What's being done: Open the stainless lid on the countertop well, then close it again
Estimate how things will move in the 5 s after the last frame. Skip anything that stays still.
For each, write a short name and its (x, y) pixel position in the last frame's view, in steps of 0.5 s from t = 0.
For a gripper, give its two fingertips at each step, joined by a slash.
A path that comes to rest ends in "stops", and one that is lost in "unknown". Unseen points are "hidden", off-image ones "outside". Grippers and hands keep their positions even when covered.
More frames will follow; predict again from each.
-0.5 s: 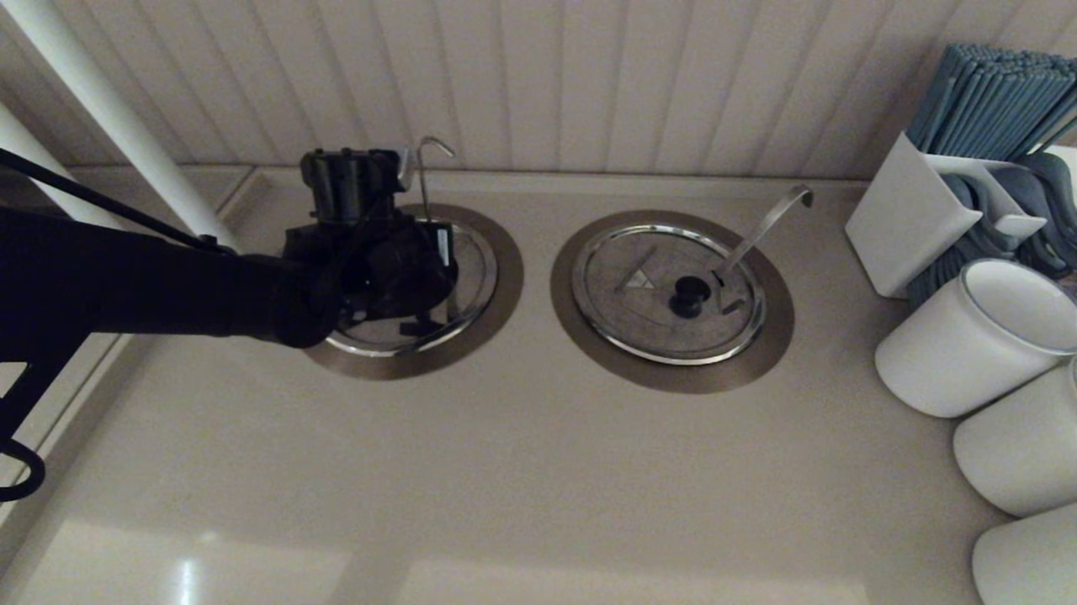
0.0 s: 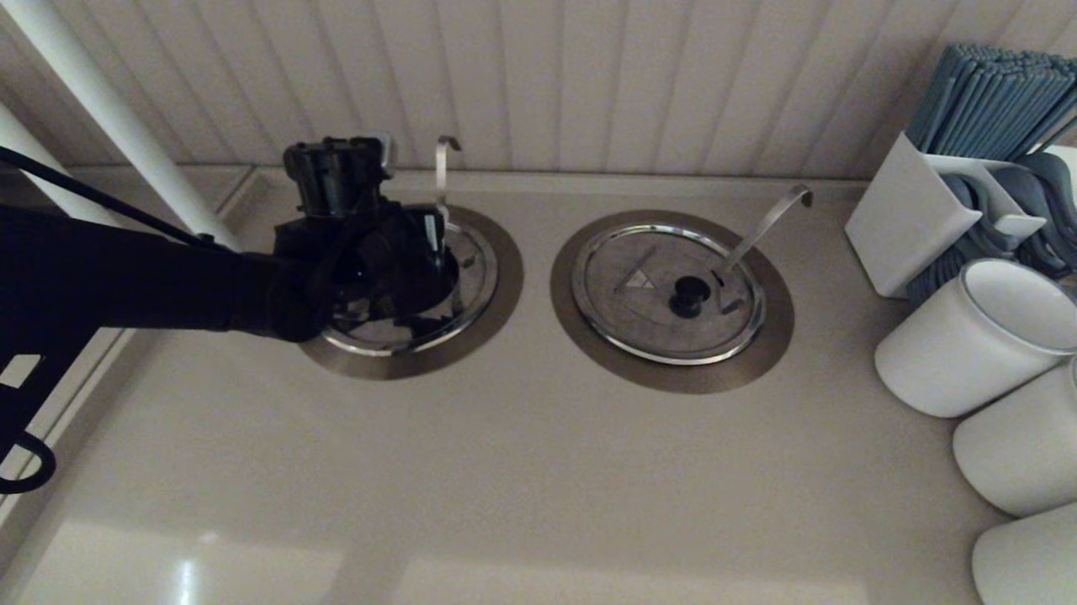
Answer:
hinged stainless lid with black knob: (411, 276) (368, 277) (326, 279) (326, 279) (326, 279) (329, 278) (332, 277) (366, 279) (400, 280) (414, 281) (414, 281)
robot's left gripper: (385, 210)/(444, 211) (350, 182)/(428, 181) (264, 236)/(349, 202) (247, 284)/(322, 231) (251, 292)/(322, 242) (255, 299)/(324, 251) (263, 273)/(331, 228) (284, 266)/(351, 221) (348, 271)/(418, 230) (318, 267)/(399, 230) (215, 307)/(288, 303)

